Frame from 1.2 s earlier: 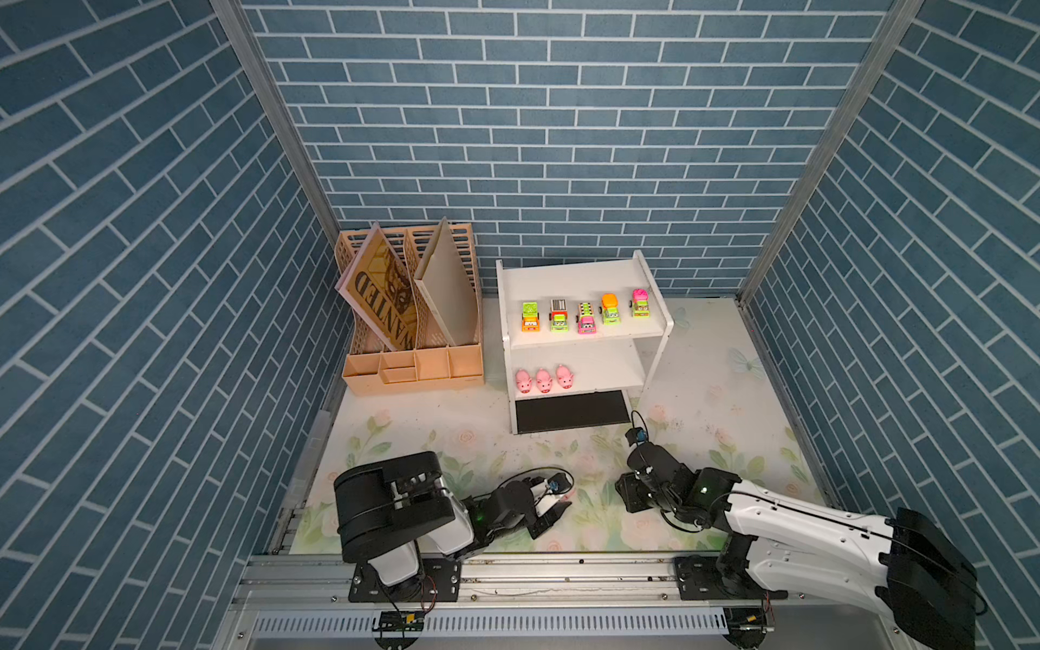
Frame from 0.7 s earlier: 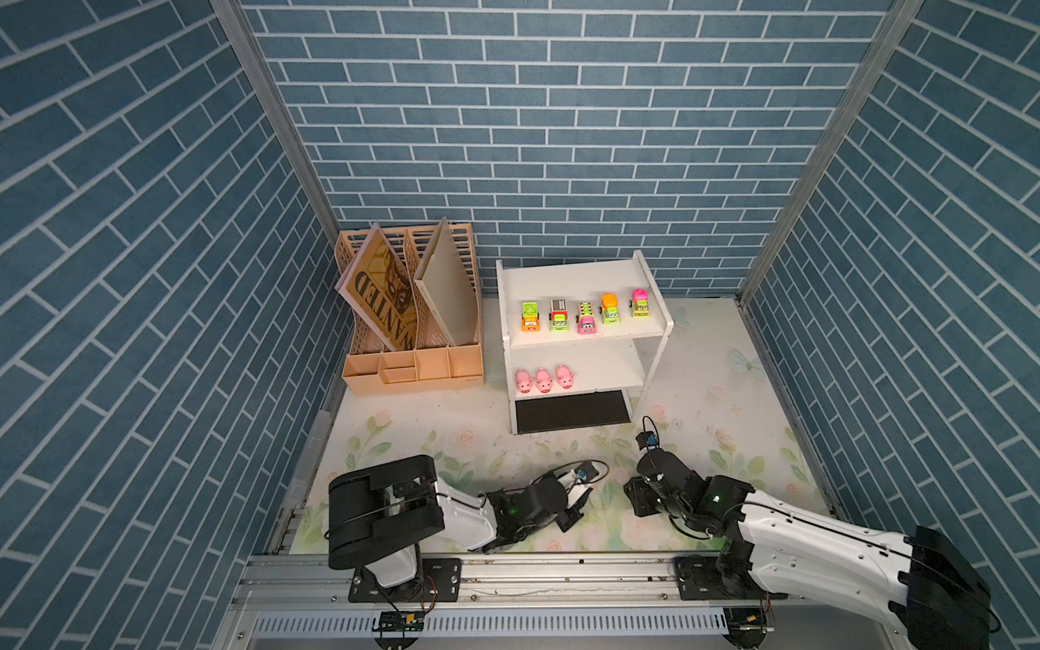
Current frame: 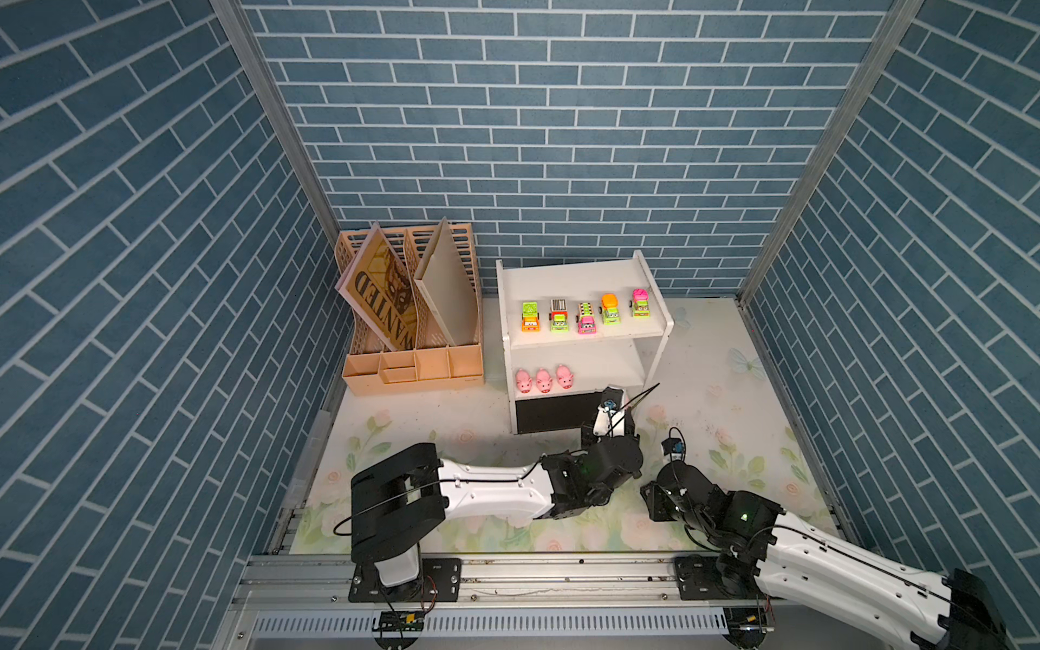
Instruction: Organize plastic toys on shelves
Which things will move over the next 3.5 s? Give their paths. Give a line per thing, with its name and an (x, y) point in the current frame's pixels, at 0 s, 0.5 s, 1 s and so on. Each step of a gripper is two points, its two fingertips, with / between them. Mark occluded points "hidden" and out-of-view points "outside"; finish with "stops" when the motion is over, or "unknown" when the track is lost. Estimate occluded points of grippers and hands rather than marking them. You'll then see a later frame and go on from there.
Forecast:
robot's left gripper: (615, 405)/(629, 408) (602, 386)/(620, 386) (595, 376)/(625, 375) (598, 394)/(638, 398) (511, 431)/(557, 427) (405, 421)/(447, 399) (378, 395)/(418, 379) (396, 388)/(437, 382)
robot's right gripper: (641, 491)/(652, 491) (642, 494)/(652, 494) (642, 497)/(652, 497) (642, 496)/(652, 496) (648, 458)/(664, 460) (702, 410)/(728, 421) (701, 400)/(736, 407) (688, 384)/(730, 387)

